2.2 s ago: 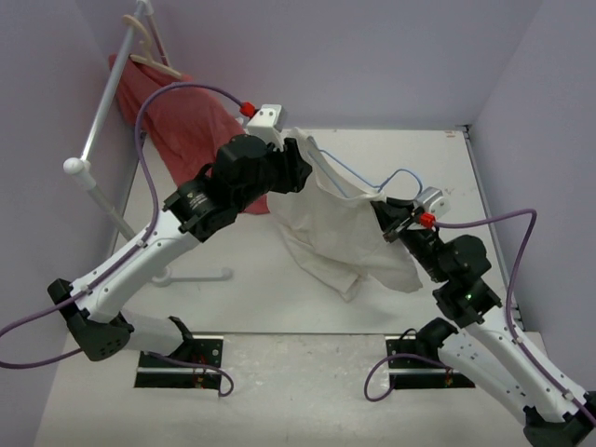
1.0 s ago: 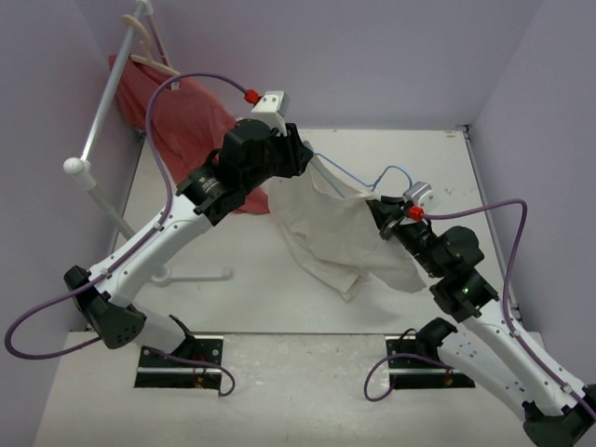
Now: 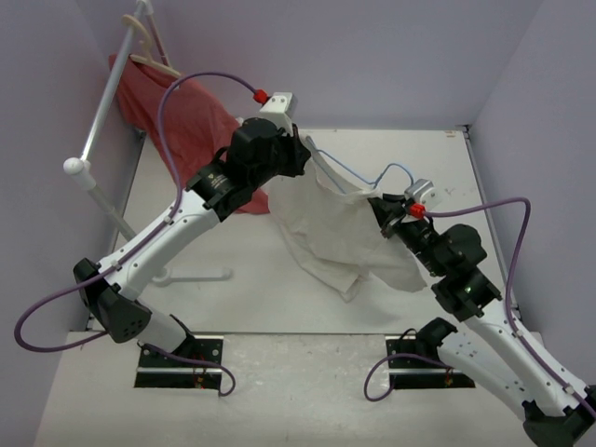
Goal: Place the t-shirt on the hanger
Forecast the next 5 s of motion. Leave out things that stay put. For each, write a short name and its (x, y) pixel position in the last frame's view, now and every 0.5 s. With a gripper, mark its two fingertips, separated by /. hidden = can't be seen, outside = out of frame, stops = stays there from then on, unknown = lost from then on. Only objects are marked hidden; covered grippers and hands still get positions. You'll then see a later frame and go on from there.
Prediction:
white t-shirt: (337, 226) (341, 222) (343, 209) (352, 207) (345, 236) (324, 244) (312, 220) (295, 221) (311, 221) (323, 221) (318, 226)
blue wire hanger: (364, 190) (357, 183) (364, 177) (378, 183) (361, 206) (345, 209) (313, 153) (306, 145) (325, 146) (338, 147) (335, 152)
robot's left gripper: (309, 154)/(309, 154) (348, 171)/(348, 171) (352, 196)/(352, 196) (309, 144)/(339, 164) (366, 169)/(377, 206) (386, 196)/(386, 196) (337, 97)/(338, 97) (324, 89)/(324, 89) (350, 97)/(350, 97) (344, 89)/(345, 89) (335, 104)/(335, 104)
robot's right gripper: (366, 191)/(367, 190) (362, 177)/(363, 177) (374, 177)/(375, 177) (380, 183)/(381, 182) (357, 204)/(358, 203) (351, 218)/(351, 217) (368, 195)/(398, 159) (371, 192)/(403, 158) (367, 183)/(400, 174) (316, 186)/(347, 179) (318, 182)/(347, 176)

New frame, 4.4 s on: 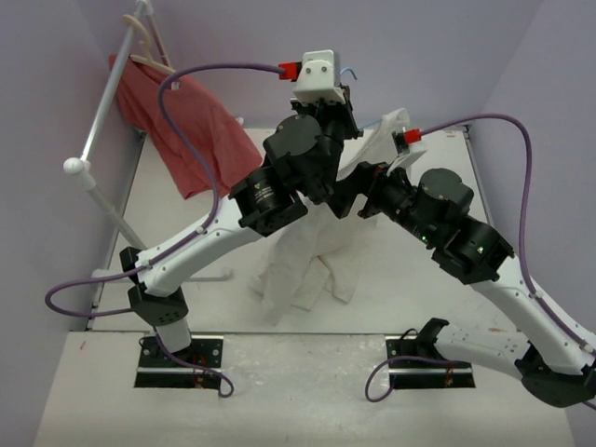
white t-shirt: (324, 220) (319, 225) (319, 226) (321, 235) (327, 243) (341, 251) (352, 256) (358, 257) (368, 260) (366, 262) (362, 262)
blue wire hanger: (339, 146) (336, 151) (332, 154) (335, 160) (340, 177) (350, 186) (358, 192) (359, 193) (365, 193) (352, 193) (343, 195)
robot's left gripper: (346, 87)/(346, 87) (338, 106)/(339, 106) (328, 105)/(328, 105) (318, 107)/(318, 107) (331, 117)/(332, 117) (280, 105)/(322, 110) (283, 129)/(324, 158) (330, 155)/(345, 197) (335, 157)/(349, 194) (318, 146)/(335, 187) (341, 170)/(344, 180)
robot's right gripper: (320, 186)/(350, 179) (325, 184)/(353, 177) (312, 178)/(334, 176) (337, 181)/(338, 181) (350, 188)/(351, 188) (371, 196)/(372, 196) (371, 203)/(372, 203) (380, 203)/(381, 203) (385, 207)/(386, 206) (376, 206)/(376, 206) (371, 205)/(371, 205)

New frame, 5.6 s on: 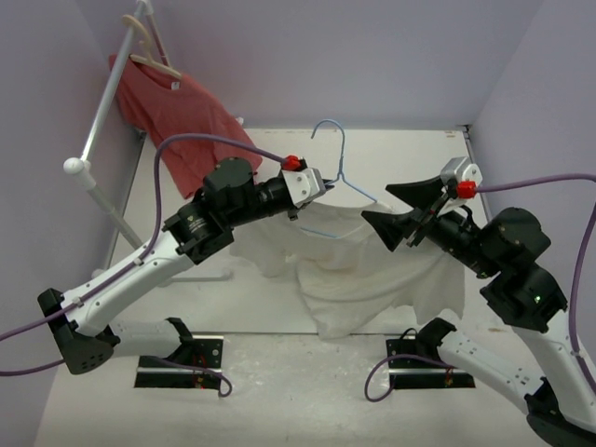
white t-shirt: (358, 261) (340, 228) (335, 242) (331, 255) (327, 261) (324, 266) (324, 261) (326, 241) (291, 210) (216, 166) (205, 181)
blue wire hanger: (336, 197) (303, 164) (313, 182) (323, 198) (321, 204) (318, 210) (314, 201) (306, 174) (274, 140) (207, 94) (189, 110)
robot's left gripper: (331, 180)/(331, 181) (297, 148)/(297, 149) (306, 158)/(306, 159) (318, 188)/(318, 189) (317, 192)/(317, 192) (314, 195)/(314, 196) (293, 153)/(307, 184) (272, 145)/(302, 183) (275, 261)/(274, 307) (272, 281)/(268, 326) (271, 276)/(270, 321)
robot's right gripper: (364, 210)/(387, 186) (389, 245)/(412, 220) (437, 242)/(467, 215) (368, 228)/(384, 203) (380, 259)/(389, 236) (371, 247)/(371, 246) (362, 237)/(362, 237) (355, 218)/(355, 218) (319, 181)/(320, 181) (262, 147)/(262, 147) (240, 187)/(240, 186)

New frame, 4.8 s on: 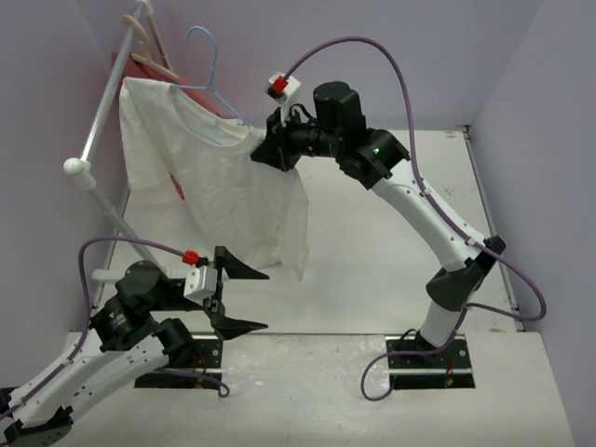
white t-shirt: (218, 176) (185, 188) (181, 192) (177, 194) (170, 197) (176, 201) stops
blue wire hanger: (205, 102) (166, 123) (147, 130) (131, 134) (118, 146) (128, 153) stops
robot's left gripper: (269, 277)/(268, 323) (268, 277)/(268, 322) (267, 276)/(267, 322) (269, 276)/(268, 321) (268, 276)/(267, 321) (268, 276)/(268, 321) (269, 275)/(269, 320) (242, 232)/(270, 253) (268, 158)/(312, 177) (76, 169)/(127, 165) (83, 181)/(137, 179)
robot's right gripper: (251, 156)/(252, 156) (216, 186)/(217, 186) (190, 169)/(190, 169) (180, 176)/(181, 176) (170, 185)/(170, 184) (182, 185)/(183, 185) (189, 179)/(207, 153) (337, 174)/(375, 166) (425, 217)/(465, 218) (470, 237)/(509, 241) (473, 239)/(514, 245)

